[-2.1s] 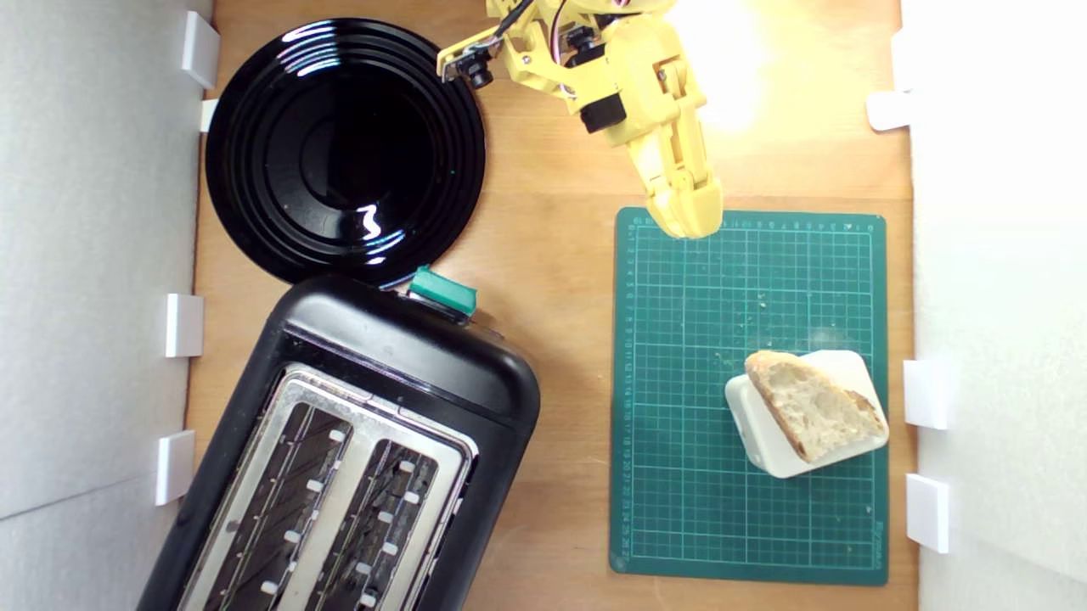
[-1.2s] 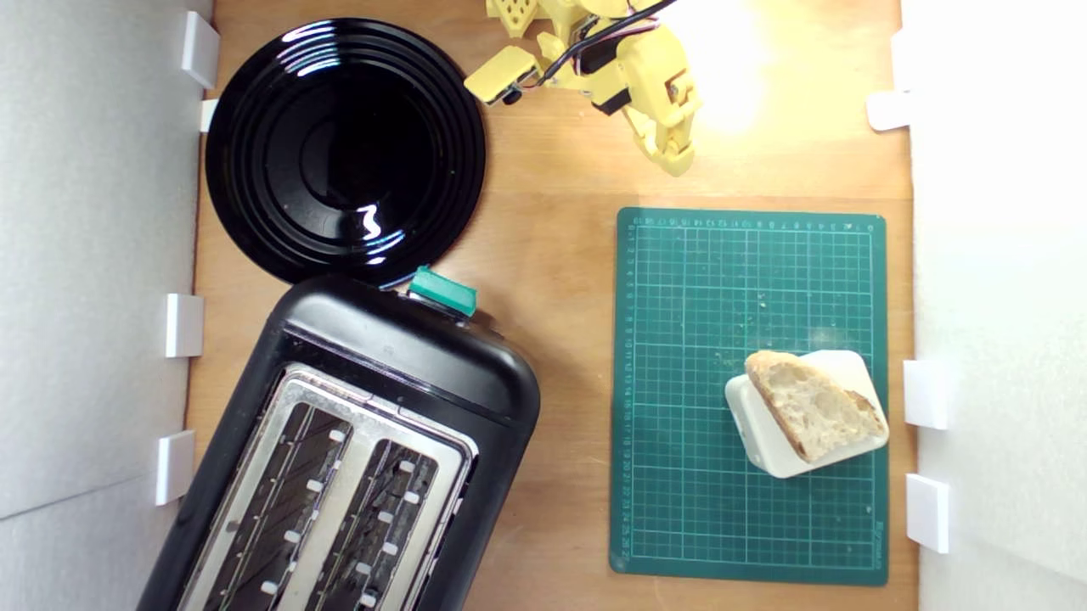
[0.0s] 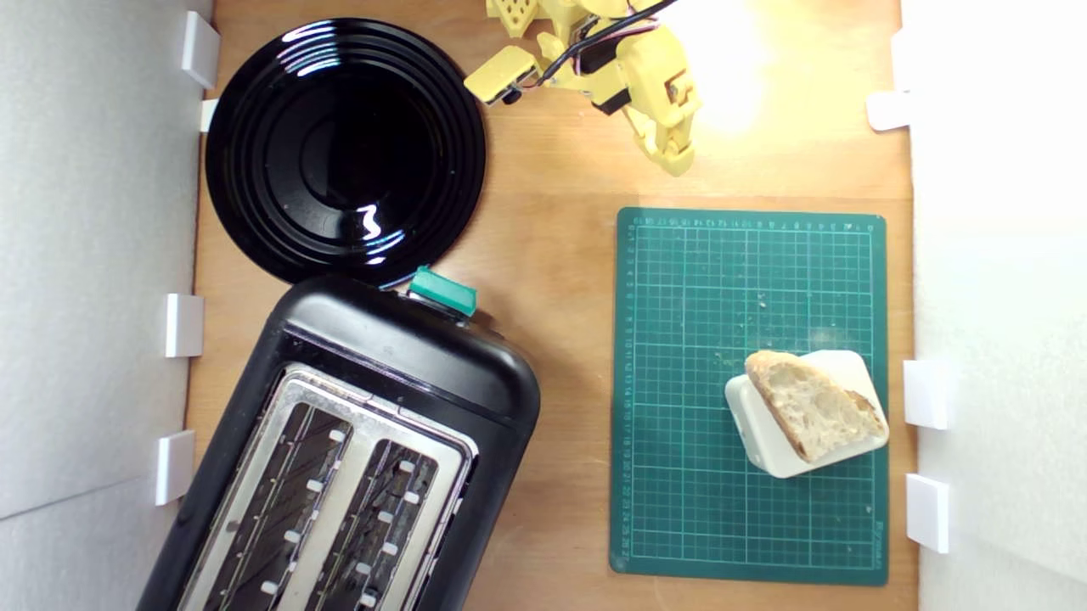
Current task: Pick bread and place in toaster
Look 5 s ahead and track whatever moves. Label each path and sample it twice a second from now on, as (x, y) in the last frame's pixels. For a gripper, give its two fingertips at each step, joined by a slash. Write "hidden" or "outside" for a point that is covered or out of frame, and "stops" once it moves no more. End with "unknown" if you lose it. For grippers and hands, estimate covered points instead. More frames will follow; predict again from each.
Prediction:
yellow robot gripper: (671, 168)/(679, 171) (654, 183)/(661, 187) (664, 219)/(674, 222) (670, 237)/(682, 241) (676, 254)/(690, 259) (681, 273)/(704, 282) (684, 292)/(727, 311) (703, 316)/(746, 336) (724, 330)/(769, 349) (739, 339)/(786, 358) (742, 349)/(788, 367)

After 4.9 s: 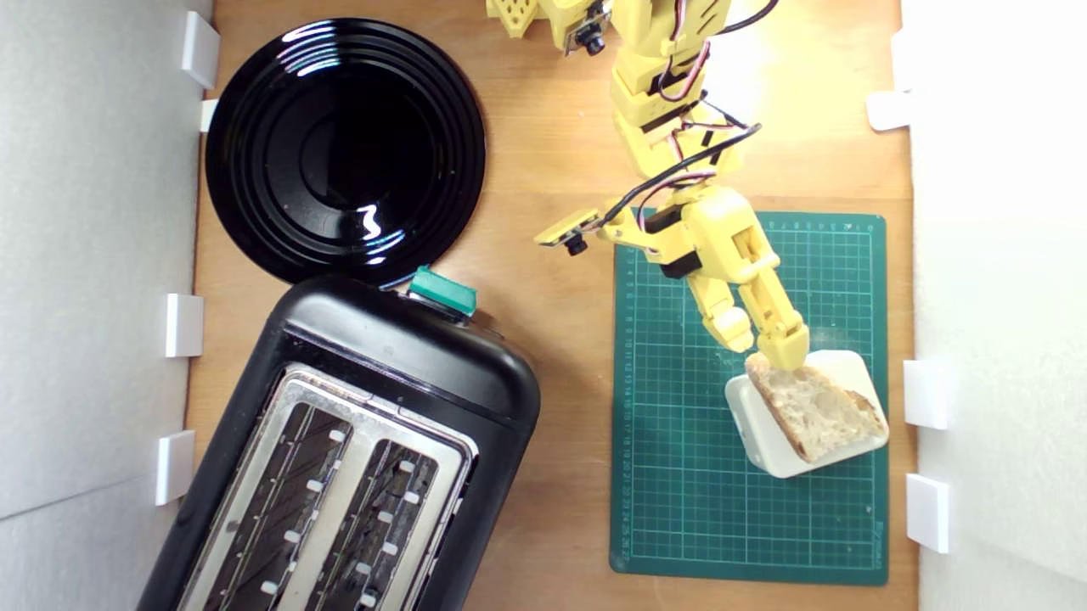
slice of bread: (814, 409) (814, 409) (814, 409) (814, 409) (814, 409) (815, 409) (816, 409) (824, 413) (858, 434) (820, 451) (764, 430)
yellow robot gripper: (742, 348)/(788, 367) (743, 352)/(789, 369) (744, 355)/(790, 372) (747, 359)/(789, 376) (749, 362)/(788, 378) (751, 363)/(786, 378) (753, 364)/(784, 377) (759, 368)/(789, 380) (785, 382)/(817, 397) (735, 386)/(777, 397) (680, 357)/(732, 365)

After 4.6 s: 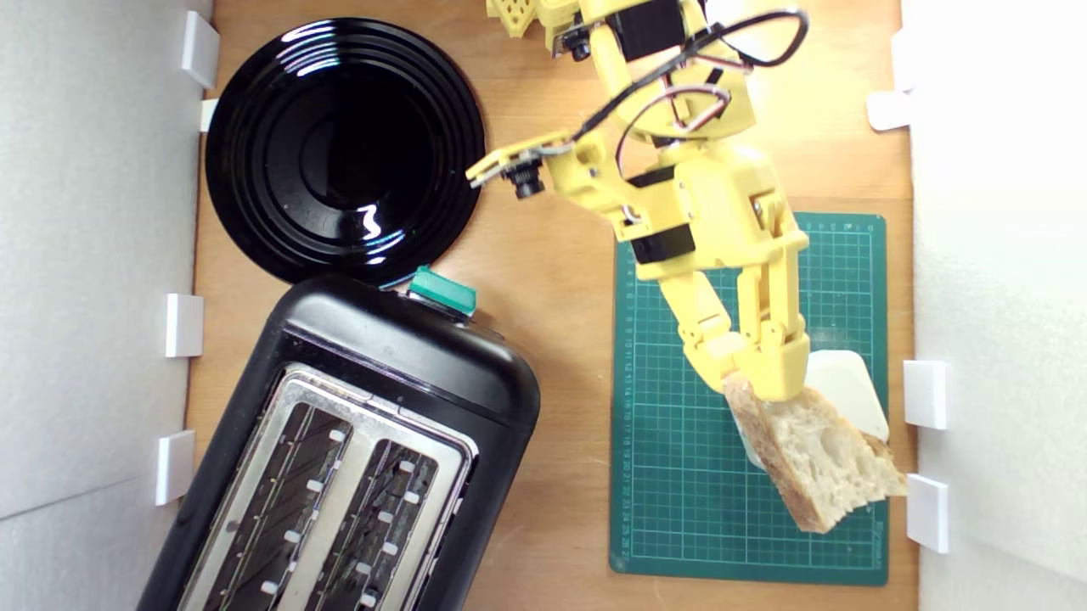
slice of bread: (812, 455) (752, 424) (691, 394) (559, 374) (427, 354) (348, 358) (314, 384) (281, 395) (266, 401) (268, 412) (273, 445)
yellow robot gripper: (725, 387)/(769, 397) (668, 350)/(723, 356) (611, 312)/(676, 316) (496, 287)/(563, 299) (381, 261)/(450, 283) (309, 272)/(375, 299) (273, 304)/(336, 334) (239, 311)/(305, 344) (225, 318)/(289, 353) (226, 336)/(285, 370) (231, 377)/(289, 409)

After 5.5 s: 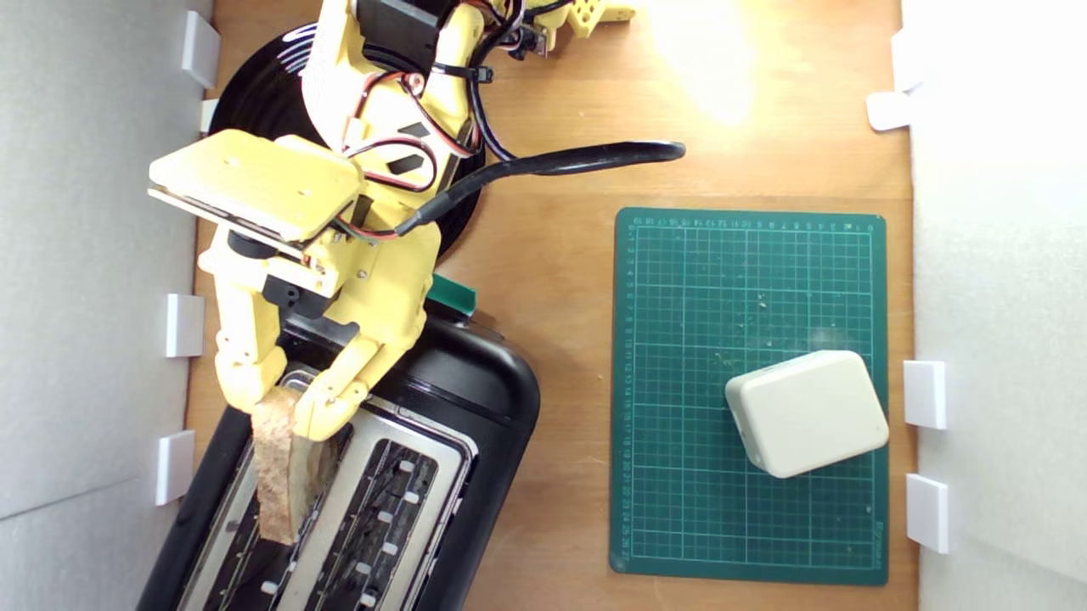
slice of bread: (290, 465) (292, 474) (297, 474) (290, 528) stops
yellow robot gripper: (251, 406)/(307, 436) (253, 416)/(311, 445) (239, 406)/(324, 445) (248, 406)/(333, 450) (304, 370)/(377, 414) (477, 316)/(513, 331) (533, 274)/(558, 281) (561, 234)/(580, 240) (581, 212)/(596, 217) (591, 217)/(603, 221) (593, 215)/(605, 218)

